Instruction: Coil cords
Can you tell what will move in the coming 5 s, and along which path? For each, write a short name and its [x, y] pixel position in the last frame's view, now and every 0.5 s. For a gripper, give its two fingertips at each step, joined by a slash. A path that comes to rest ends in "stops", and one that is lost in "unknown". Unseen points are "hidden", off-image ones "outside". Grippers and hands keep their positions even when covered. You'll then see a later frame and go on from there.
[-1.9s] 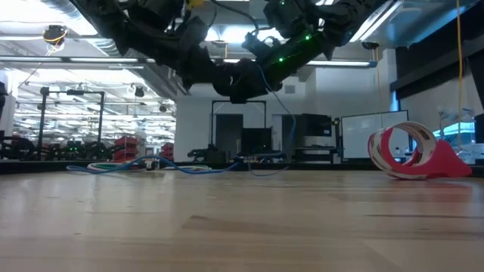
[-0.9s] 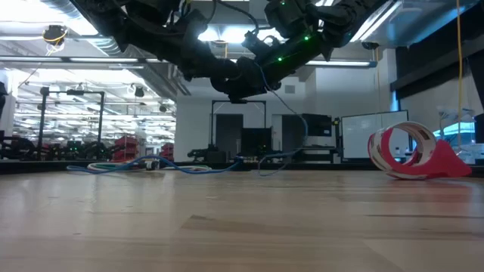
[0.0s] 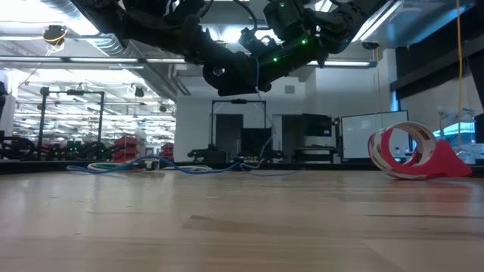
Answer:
black spool: [220, 71] [219, 71] [217, 72] [217, 72] [217, 72] [218, 71] [220, 69] [221, 68] [227, 46] stops
thin blue cord: [267, 141] [262, 140] [256, 138] [264, 139] [265, 139] [265, 139] [265, 139] [265, 139] [237, 132] [229, 134] [235, 135]
robot's left gripper: [237, 62]/[237, 62] [234, 64]/[235, 60] [214, 64]/[214, 62] [205, 59]/[203, 57] [199, 72]/[199, 73] [207, 70]/[206, 69] [208, 68]/[208, 68] [210, 64]/[210, 64] [217, 39]/[217, 39] [214, 44]/[214, 44] [214, 44]/[214, 44]
robot's right gripper: [219, 91]/[219, 91] [218, 92]/[218, 92] [218, 92]/[218, 92] [219, 93]/[219, 93] [219, 93]/[219, 93] [218, 92]/[218, 92] [218, 93]/[219, 94] [226, 89]/[230, 86] [266, 65]/[268, 55] [261, 80]/[263, 79] [241, 75]/[244, 78]

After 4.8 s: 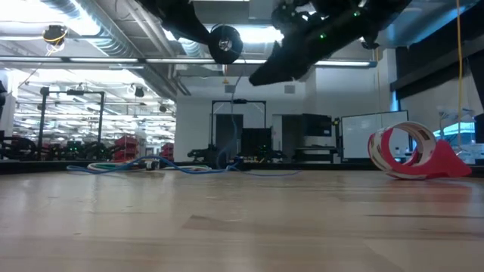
black spool: [225, 45] [225, 45] [219, 53] [231, 39] [244, 34] [245, 31] [246, 29] [248, 26] [252, 22] [256, 18] [259, 14]
thin blue cord: [234, 135] [236, 135] [241, 136] [282, 119] [245, 119] [246, 117] [247, 114] [252, 112] [272, 113] [291, 114] [306, 114]
robot's left gripper: [214, 44]/[214, 44] [213, 44]/[213, 44] [208, 51]/[208, 51] [220, 29]/[220, 29] [233, 25]/[233, 25] [234, 25]/[234, 25] [236, 19]/[236, 18] [236, 18]/[236, 18] [237, 19]/[237, 18] [236, 60]/[238, 58] [276, 75]/[280, 73]
robot's right gripper: [251, 83]/[254, 85] [237, 67]/[240, 71] [261, 51]/[261, 51] [274, 84]/[274, 84] [243, 84]/[245, 84] [277, 61]/[279, 58] [268, 27]/[270, 29] [263, 33]/[264, 34] [261, 35]/[261, 35] [272, 20]/[272, 20] [271, 21]/[271, 21]

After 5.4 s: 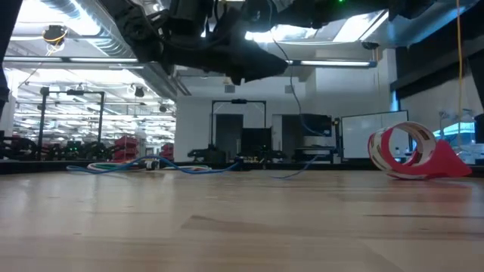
black spool: [259, 14] [258, 13] [259, 18] [265, 31] [265, 47] [262, 63] [259, 76] [259, 76] [259, 76] [261, 86] [263, 96]
thin blue cord: [300, 113] [283, 121] [270, 124] [250, 125] [248, 127] [257, 129] [264, 131] [264, 131] [264, 131] [245, 111] [227, 91]
robot's left gripper: [285, 69]/[287, 65] [279, 71]/[283, 68] [279, 70]/[280, 69] [260, 74]/[261, 74] [235, 48]/[235, 48] [240, 35]/[240, 35] [238, 59]/[239, 59] [236, 135]/[238, 138] [239, 142]/[242, 146] [235, 129]/[235, 129] [224, 62]/[224, 62]
robot's right gripper: [271, 21]/[271, 21] [271, 19]/[271, 19] [270, 17]/[270, 17] [277, 22]/[277, 22] [284, 55]/[284, 55] [272, 84]/[272, 84] [273, 83]/[273, 83] [273, 83]/[273, 83] [273, 83]/[273, 83] [271, 84]/[271, 84] [278, 100]/[278, 100]

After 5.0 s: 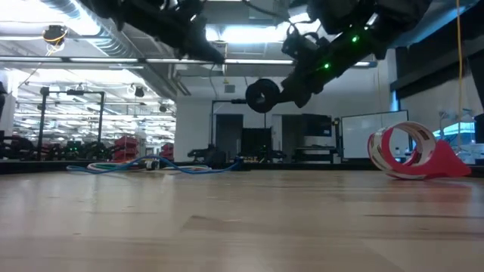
black spool: [263, 96] [257, 83] [253, 55] [261, 46] [263, 37] [263, 36] [263, 36] [262, 35] [262, 34] [265, 60] [267, 86]
thin blue cord: [227, 91] [244, 96] [254, 114] [254, 117] [275, 113] [279, 113] [276, 113] [278, 113] [268, 107] [250, 99] [238, 92]
robot's left gripper: [224, 62]/[224, 62] [256, 49]/[256, 49] [269, 85]/[269, 85] [260, 94]/[260, 94] [257, 98]/[260, 99] [268, 112]/[270, 113] [269, 113]/[272, 112] [276, 114]/[279, 112] [273, 116]/[273, 116] [241, 101]/[241, 101] [221, 76]/[221, 76]
robot's right gripper: [278, 100]/[278, 100] [268, 95]/[268, 95] [260, 68]/[260, 68] [275, 52]/[275, 52] [274, 48]/[274, 48] [274, 49]/[274, 49] [274, 49]/[274, 49] [274, 48]/[274, 48] [274, 47]/[274, 47] [283, 65]/[283, 65] [282, 92]/[282, 92]

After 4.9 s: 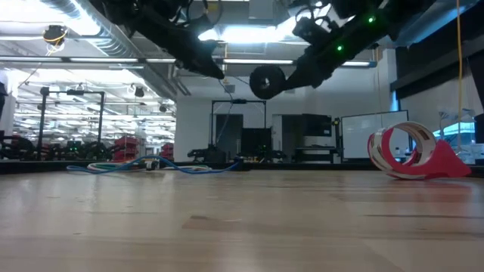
black spool: [268, 82] [263, 97] [257, 91] [250, 78] [248, 73] stops
thin blue cord: [235, 92] [248, 91] [256, 87] [256, 82] [253, 70] [252, 59] [251, 58] [255, 85] [257, 105] stops
robot's left gripper: [223, 77]/[223, 77] [236, 66]/[236, 66] [266, 61]/[266, 60] [269, 87]/[272, 86] [262, 75]/[267, 74] [266, 37]/[270, 37] [262, 12]/[265, 12] outside [224, 40]/[225, 42] [235, 142]/[240, 144] [234, 150]/[238, 153]
robot's right gripper: [283, 89]/[283, 89] [277, 104]/[277, 104] [270, 101]/[270, 101] [263, 89]/[263, 89] [260, 80]/[260, 80] stops

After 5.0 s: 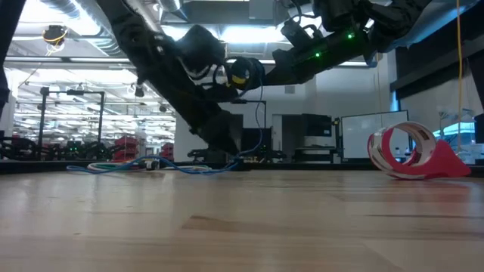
black spool: [247, 73] [248, 75] [248, 77] [248, 85] [234, 92] [221, 86] [218, 76] [224, 61] [239, 81] [262, 117] [285, 153]
thin blue cord: [258, 106] [257, 107] [258, 103] [238, 89] [224, 87] [222, 90] [225, 90] [226, 82] [232, 94] [255, 126] [278, 159]
robot's left gripper: [234, 150]/[238, 153] [241, 159]/[245, 161] [233, 159]/[233, 159] [197, 107]/[197, 107] [212, 60]/[212, 60] [232, 61]/[232, 61] [240, 95]/[240, 95] [224, 107]/[224, 107] [211, 117]/[211, 117] [197, 124]/[198, 130] [199, 123]/[200, 129]
robot's right gripper: [260, 84]/[260, 84] [261, 85]/[261, 85] [262, 85]/[262, 85] [263, 86]/[263, 86] [247, 103]/[247, 103] [235, 96]/[235, 96] [232, 84]/[232, 84] [236, 70]/[236, 70] [251, 84]/[251, 84] [285, 115]/[285, 115] [299, 145]/[299, 145]

